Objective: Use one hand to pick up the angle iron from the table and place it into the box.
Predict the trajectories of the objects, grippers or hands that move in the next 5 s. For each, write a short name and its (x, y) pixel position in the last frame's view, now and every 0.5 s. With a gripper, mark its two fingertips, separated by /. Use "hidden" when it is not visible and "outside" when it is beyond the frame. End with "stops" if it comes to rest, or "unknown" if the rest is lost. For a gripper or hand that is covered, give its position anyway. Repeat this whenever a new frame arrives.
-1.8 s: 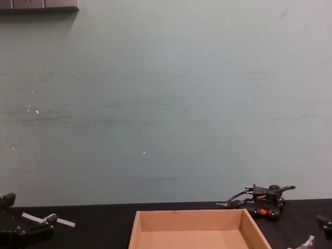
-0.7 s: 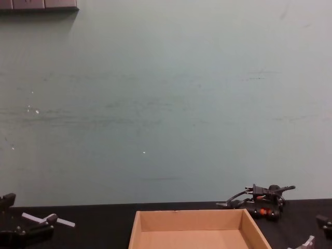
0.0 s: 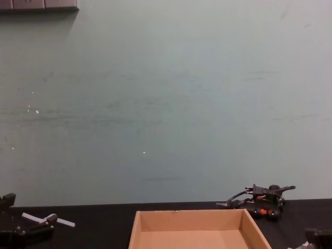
grey metal angle iron: (304, 248) (304, 248) (304, 248) (304, 248) (304, 248) (301, 243) (281, 213) (243, 187) (210, 209) (195, 228) (206, 240)
robot's right gripper: (310, 239)/outside outside outside/(327, 236) outside/(322, 237) outside/(318, 240) outside/(314, 242) (295, 199)/(310, 193) (228, 173)/(243, 168) (193, 205)/(208, 199) (189, 213)/(203, 206) (183, 215)/(209, 203)

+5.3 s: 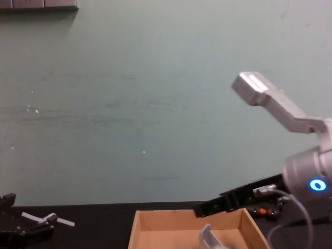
robot's right gripper: (197, 212)/(229, 198) (251, 232)/(283, 214) outside/(320, 237) outside outside outside outside outside outside outside (321, 239)/outside

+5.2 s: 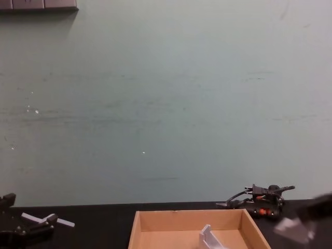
grey metal angle iron: (297, 229) (231, 208) (198, 208) (196, 221) (195, 235) (193, 243) stops
robot's right gripper: (300, 213)/(315, 203) (232, 196)/(247, 188) (198, 198)/(212, 190) (187, 205)/(201, 197) (181, 208)/(208, 192) (181, 210)/(213, 191) (222, 237)/(254, 212) outside outside outside outside

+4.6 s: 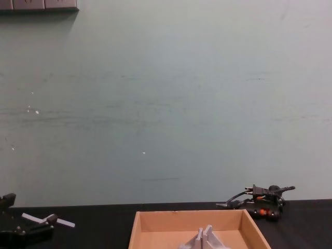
grey metal angle iron: hidden hidden hidden hidden hidden hidden hidden hidden hidden (251, 244) (228, 239)
robot's right gripper: outside outside outside outside outside outside outside outside outside (260, 234)/(275, 223) (216, 217)/(230, 208)

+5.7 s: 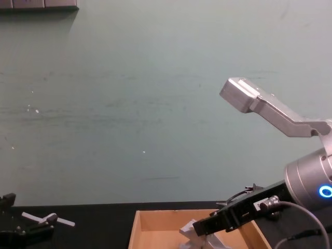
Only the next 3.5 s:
robot's right gripper: (199, 230)/(212, 220) (194, 231)/(216, 216) (191, 234)/(220, 213) (213, 212)/(245, 194) (228, 192)/(266, 175) (226, 187)/(265, 173) stops

